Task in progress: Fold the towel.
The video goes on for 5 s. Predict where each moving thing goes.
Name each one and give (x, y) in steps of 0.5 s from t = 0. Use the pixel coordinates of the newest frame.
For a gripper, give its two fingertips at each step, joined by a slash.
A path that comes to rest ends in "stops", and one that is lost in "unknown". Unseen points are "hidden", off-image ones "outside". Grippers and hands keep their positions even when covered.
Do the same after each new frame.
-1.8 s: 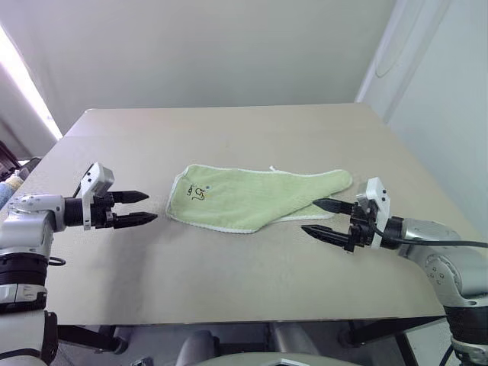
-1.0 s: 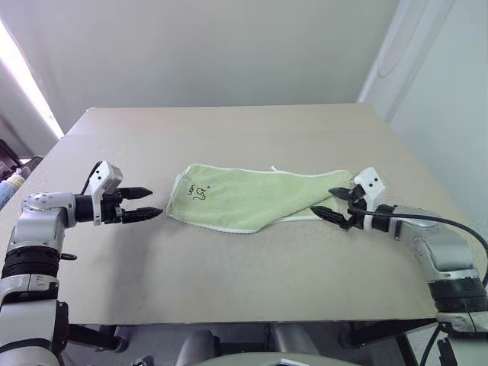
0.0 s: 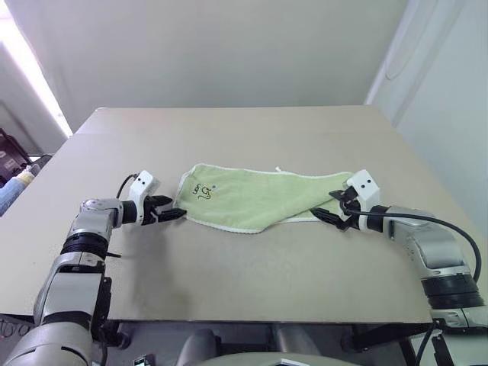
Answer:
light green towel: (250, 196) (253, 196) (252, 195) (255, 194) (257, 193) (274, 157) (281, 131) (266, 164) (256, 214) (260, 225) (268, 217)
left gripper: (173, 200)/(187, 212) (179, 210)/(181, 211) (172, 207)/(174, 209) (172, 206)/(174, 208) (172, 205)/(174, 207) (176, 147)/(177, 149) (176, 116)/(177, 118) (166, 172)/(167, 174) (150, 239)/(152, 241) (148, 240)/(150, 242) (156, 208)/(157, 210)
right gripper: (329, 193)/(310, 210) (329, 194)/(310, 211) (324, 204)/(305, 220) (328, 207)/(317, 217) (332, 210)/(329, 213) (358, 146)/(356, 148) (375, 113)/(374, 115) (370, 163)/(368, 166) (370, 224)/(368, 229) (368, 230)/(366, 235) (358, 208)/(356, 212)

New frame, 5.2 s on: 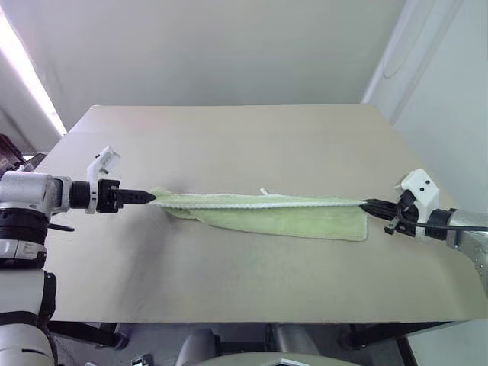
light green towel: (271, 213) (270, 206) (268, 203) (261, 191) (255, 178) (255, 204) (254, 214) (258, 204) (261, 202) (263, 199) (261, 198)
left gripper: (156, 197)/(157, 198) (164, 188)/(165, 189) (168, 189)/(169, 191) (165, 190)/(166, 192) (162, 191)/(163, 193) (153, 226)/(155, 228) (150, 239)/(152, 241) (157, 218)/(159, 220) (168, 203)/(169, 205) (165, 197)/(167, 199) (170, 189)/(172, 191)
right gripper: (361, 201)/(359, 205) (351, 187)/(349, 190) (347, 186)/(345, 188) (352, 182)/(350, 185) (357, 178)/(355, 181) (361, 218)/(359, 222) (361, 230)/(358, 234) (349, 185)/(347, 188) (342, 185)/(340, 188) (338, 179)/(337, 182) (337, 179)/(335, 181)

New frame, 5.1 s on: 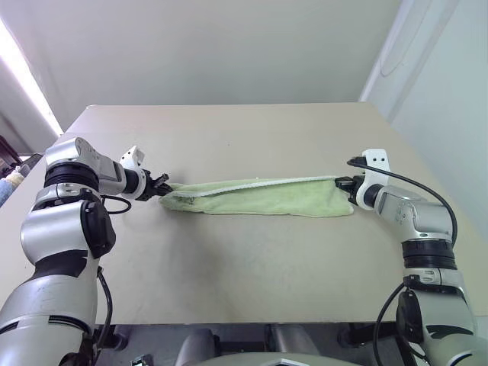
light green towel: (261, 197) (256, 195) (254, 194) (254, 194) (254, 194) (254, 194) (253, 194) (250, 194) (263, 193) (303, 194) (282, 197)
left gripper: (172, 188)/(173, 190) (168, 186)/(178, 178) (162, 172)/(170, 162) (150, 172)/(153, 163) (185, 175)/(187, 175) (228, 184)/(232, 197) (239, 187)/(243, 199) (236, 183)/(240, 196) (230, 178)/(235, 189) (219, 170)/(225, 181) (217, 169)/(224, 180)
right gripper: (336, 179)/(335, 181) (347, 176)/(320, 178) (339, 172)/(313, 176) (332, 174)/(307, 178) (338, 194)/(321, 184) (342, 214)/(334, 191) (335, 216)/(330, 189) (328, 207)/(323, 184) (342, 197)/(340, 194) (380, 191)/(377, 187) (301, 195)/(298, 191)

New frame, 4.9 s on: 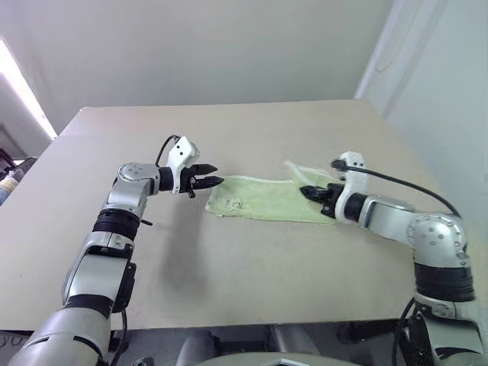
light green towel: (284, 197) (276, 199) (275, 199) (274, 198) (274, 198) (274, 198) (254, 199) (242, 199) (252, 195) (260, 196) (261, 197)
left gripper: (218, 169)/(224, 179) (215, 172)/(221, 183) (215, 182)/(221, 190) (216, 197)/(220, 201) (224, 197)/(229, 201) (223, 196)/(226, 198) (204, 190)/(206, 192) (199, 178)/(201, 180) (249, 177)/(252, 180) (284, 187)/(287, 190) (298, 187)/(301, 192)
right gripper: (303, 192)/(300, 188) (292, 204)/(289, 201) (300, 194)/(286, 193) (310, 181)/(287, 178) (319, 184)/(296, 180) (323, 187)/(299, 184) (314, 192)/(292, 192) (306, 197)/(283, 201) (315, 199)/(292, 201) (324, 204)/(300, 204) (329, 208)/(304, 208)

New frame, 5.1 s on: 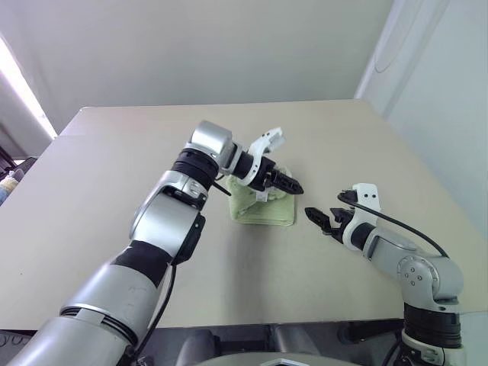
left gripper: (300, 188)/(303, 192) (296, 162)/(300, 165) (281, 207)/(285, 213) (276, 206)/(283, 218) (273, 195)/(282, 216) (268, 170)/(273, 198) (206, 142)/(221, 152) (185, 184)/(201, 197) (195, 190)/(211, 203) (199, 190)/(214, 205) (202, 188)/(215, 204)
right gripper: (329, 209)/(305, 209) (326, 204)/(301, 205) (319, 204)/(295, 207) (318, 206)/(294, 208) (316, 206)/(293, 208) (314, 205)/(291, 207) (294, 173)/(271, 182) (244, 171)/(226, 185) (242, 178)/(237, 183) (251, 174)/(249, 175) (263, 183)/(259, 183)

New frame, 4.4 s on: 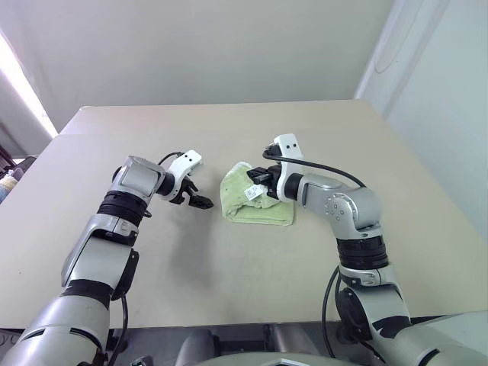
light green towel: (256, 196) (259, 197) (263, 198) (262, 198) (261, 198) (261, 199) (261, 200) (261, 200) (261, 200) (265, 195) (269, 189)
left gripper: (199, 191)/(213, 205) (201, 189)/(215, 204) (203, 187)/(216, 204) (221, 175)/(234, 193) (245, 172)/(256, 193) (235, 166)/(246, 187) (226, 161)/(236, 182) (223, 171)/(231, 194) (217, 196)/(222, 220) (215, 202)/(221, 225) (215, 201)/(221, 224)
right gripper: (249, 172)/(247, 173) (260, 181)/(257, 182) (272, 189)/(267, 190) (286, 186)/(267, 192) (281, 195)/(263, 205) (286, 189)/(264, 201) (290, 183)/(266, 197) (277, 190)/(258, 211) (271, 206)/(257, 224) (270, 201)/(260, 214) (270, 193)/(264, 201)

